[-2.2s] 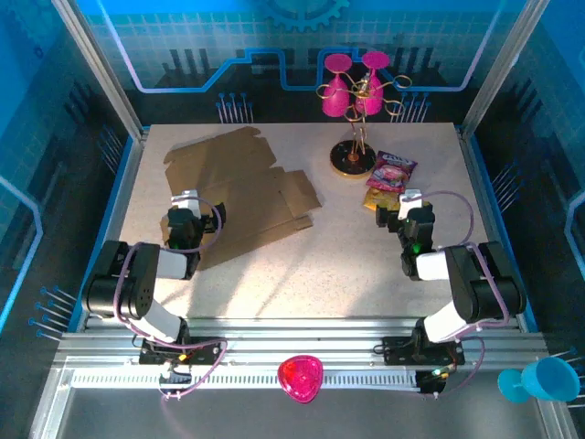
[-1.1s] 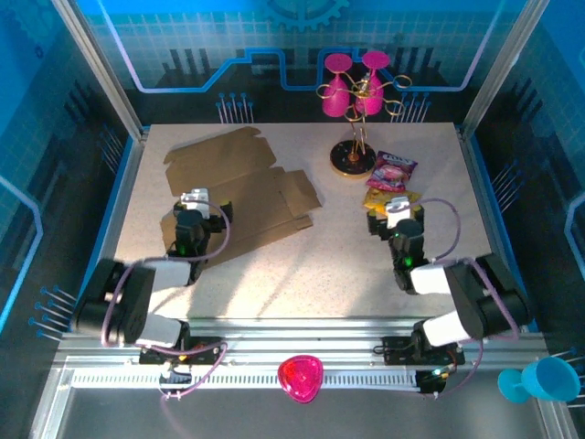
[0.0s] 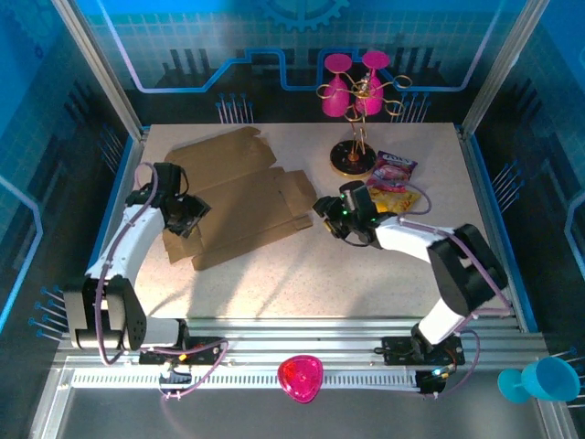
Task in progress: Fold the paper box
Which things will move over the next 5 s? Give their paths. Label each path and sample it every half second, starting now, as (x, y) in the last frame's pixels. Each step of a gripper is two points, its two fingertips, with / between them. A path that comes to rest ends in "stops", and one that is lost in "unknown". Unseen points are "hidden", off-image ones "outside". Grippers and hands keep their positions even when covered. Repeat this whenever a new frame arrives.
brown cardboard box: (234, 198) (233, 197) (231, 191) (232, 183) (236, 181) (241, 177) (244, 167) (250, 159) (254, 153) stops
robot's left gripper: (195, 227)/(206, 214) (192, 232)/(202, 220) (202, 224)/(212, 211) (229, 260)/(237, 236) (225, 239)/(225, 220) (218, 222)/(218, 221) (221, 184)/(221, 183) (227, 158)/(226, 158) stops
robot's right gripper: (316, 209)/(325, 221) (306, 203)/(311, 214) (307, 201)/(307, 202) (303, 181)/(303, 181) (308, 185)/(308, 185) (313, 174)/(313, 190) (324, 174)/(327, 188) (273, 154)/(277, 173) (262, 153)/(263, 158) (265, 137)/(265, 147) (266, 139)/(266, 148)

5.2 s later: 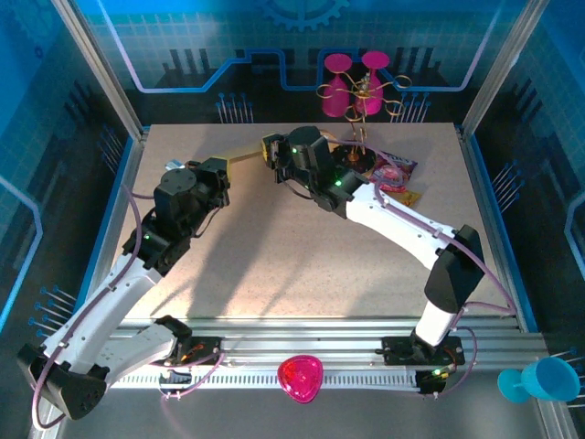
brown cardboard box: (257, 154) (265, 170) (276, 190) (276, 197) (274, 198) (275, 202) (274, 205) (271, 209) (276, 210) (273, 209) (279, 200)
robot's left gripper: (226, 161)/(226, 161) (178, 143)/(179, 118) (148, 145)/(157, 123) (186, 148)/(192, 134) (201, 162)/(210, 147) (211, 177)/(221, 160) (221, 169)/(222, 169) (223, 173)/(223, 173) (222, 175)/(222, 175) (212, 179)/(218, 165) (187, 214)/(187, 210)
robot's right gripper: (265, 142)/(265, 144) (289, 130)/(289, 130) (292, 98)/(292, 99) (276, 144)/(276, 145) (281, 146)/(281, 147) (280, 148)/(280, 149) (282, 153)/(282, 153) (283, 153)/(282, 163) (273, 156)/(273, 163) (275, 161)/(275, 162) (285, 150)/(285, 150)

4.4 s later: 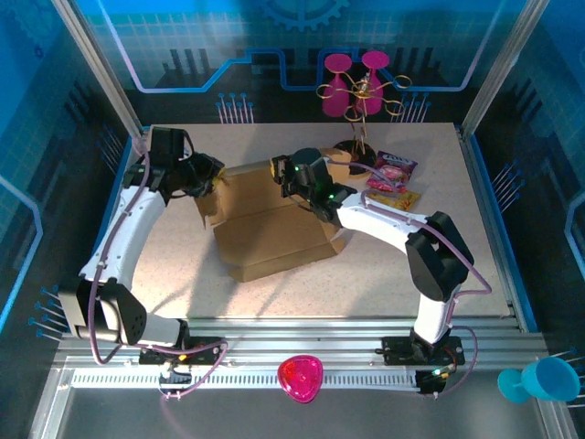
brown cardboard box: (272, 210) (279, 200) (278, 200) (278, 197) (280, 196) (282, 199) (284, 202) (282, 201) (284, 199) (289, 198) (292, 197)
robot's left gripper: (218, 178)/(222, 170) (183, 209)/(183, 206) (208, 213)/(207, 206) (217, 206)/(216, 196) (219, 202)/(217, 190) (225, 211)/(227, 198) (230, 218)/(234, 209) (229, 219)/(234, 210) (227, 220)/(233, 209) (214, 229)/(221, 218) (203, 200)/(207, 193)
robot's right gripper: (273, 162)/(273, 163) (285, 149)/(285, 150) (288, 145)/(288, 145) (289, 142)/(289, 142) (291, 138)/(291, 138) (292, 138)/(292, 138) (290, 140)/(290, 141) (290, 144)/(290, 144) (291, 143)/(290, 144) (293, 144)/(293, 144) (293, 149)/(293, 149)

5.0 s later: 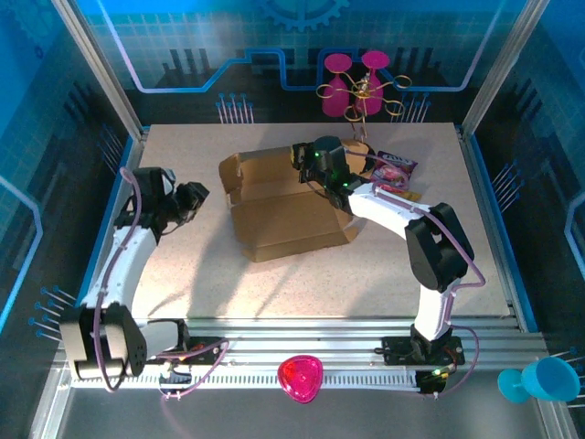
brown cardboard box: (292, 197) (293, 198) (288, 211) (286, 215) (287, 216) (289, 216) (291, 216) stops
robot's left gripper: (202, 200)/(207, 193) (225, 196)/(230, 190) (196, 208)/(203, 199) (199, 222)/(205, 215) (207, 218)/(217, 214) (217, 209)/(228, 208) (224, 208)/(236, 208) (225, 208)/(238, 207) (227, 209)/(241, 207) (225, 206)/(238, 203) (231, 204)/(238, 202)
robot's right gripper: (293, 149)/(293, 149) (291, 151)/(291, 151) (283, 167)/(283, 167) (278, 170)/(278, 170) stops

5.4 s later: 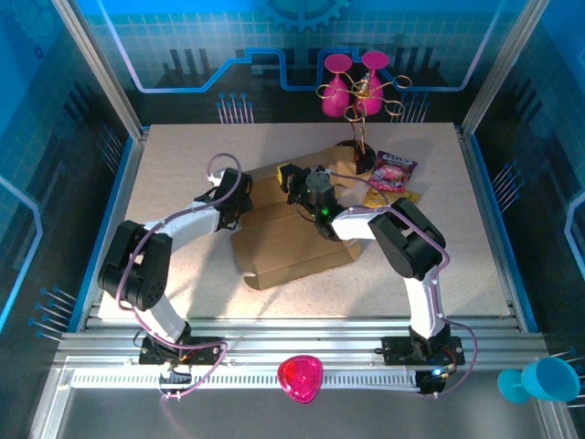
robot's left gripper: (232, 203)/(239, 201) (234, 204)/(235, 204) (234, 208)/(240, 206) (238, 208)/(239, 208) (228, 213)/(229, 213) (214, 211)/(215, 211) (223, 185)/(224, 185) (226, 184)/(227, 183) stops
robot's right gripper: (279, 168)/(279, 169) (279, 168)/(279, 168) (282, 171)/(282, 171) (284, 171)/(284, 171) (301, 157)/(299, 176) (342, 152)/(345, 172) (354, 120)/(362, 135) (336, 129)/(346, 142) (328, 134)/(336, 146) (329, 139)/(329, 139) (336, 132)/(341, 147)

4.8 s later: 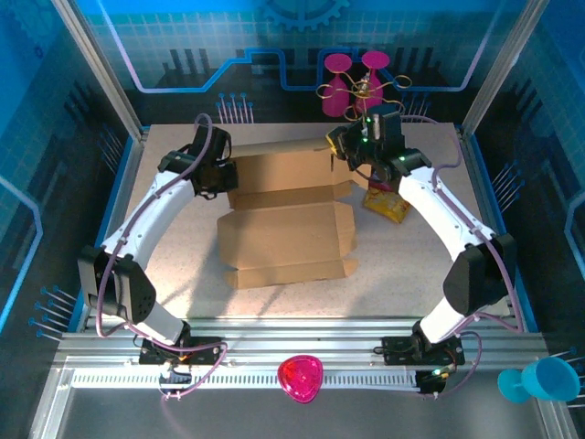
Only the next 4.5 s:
brown cardboard box: (288, 209) (288, 207) (288, 204) (288, 202) (287, 203) (286, 203) (285, 203) (285, 200) (286, 194) (286, 194)
robot's left gripper: (227, 183)/(228, 182) (224, 176)/(225, 175) (224, 176)/(225, 176) (225, 176)/(226, 176) (225, 176)/(226, 176) (224, 175)/(225, 175) (221, 177)/(222, 176) stops
robot's right gripper: (329, 138)/(330, 140) (360, 162)/(365, 171) (347, 177)/(354, 184) (333, 172)/(342, 179) (324, 171)/(337, 179) (319, 176)/(328, 181) (314, 181)/(324, 185) (331, 149)/(345, 154) (363, 140)/(380, 140) (345, 136)/(355, 132)

